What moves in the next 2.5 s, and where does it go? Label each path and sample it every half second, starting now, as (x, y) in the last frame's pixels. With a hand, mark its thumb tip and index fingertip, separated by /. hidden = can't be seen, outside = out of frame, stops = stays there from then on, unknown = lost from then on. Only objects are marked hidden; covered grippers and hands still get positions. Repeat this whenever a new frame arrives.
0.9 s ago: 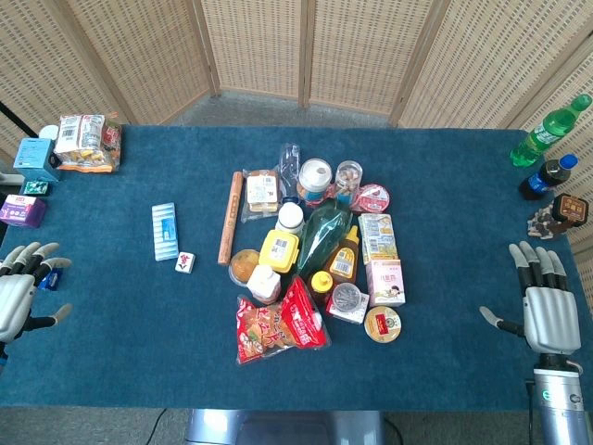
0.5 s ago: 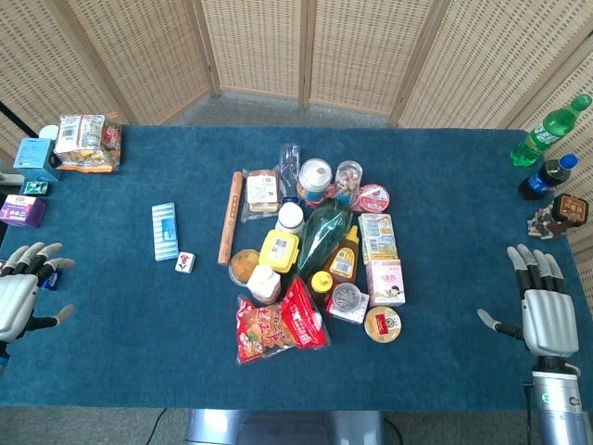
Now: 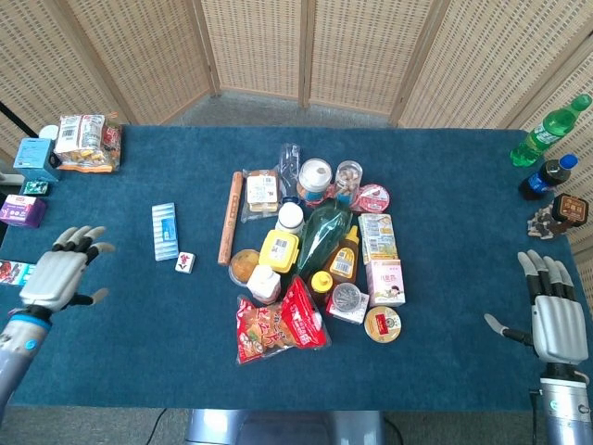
white mahjong tile: (185, 262) (185, 262) (185, 263) (183, 266) (178, 257) (167, 231)
left robot hand: (107, 290)/(114, 248) (161, 280)/(173, 241) (177, 280)/(187, 249) (182, 279)/(187, 254) (182, 270)/(183, 245) (173, 245)/(169, 217)
right robot hand: (485, 315)/(521, 253) (497, 316)/(536, 255) (506, 318)/(547, 258) (510, 321)/(553, 261) (508, 323)/(552, 263) (503, 324)/(546, 265)

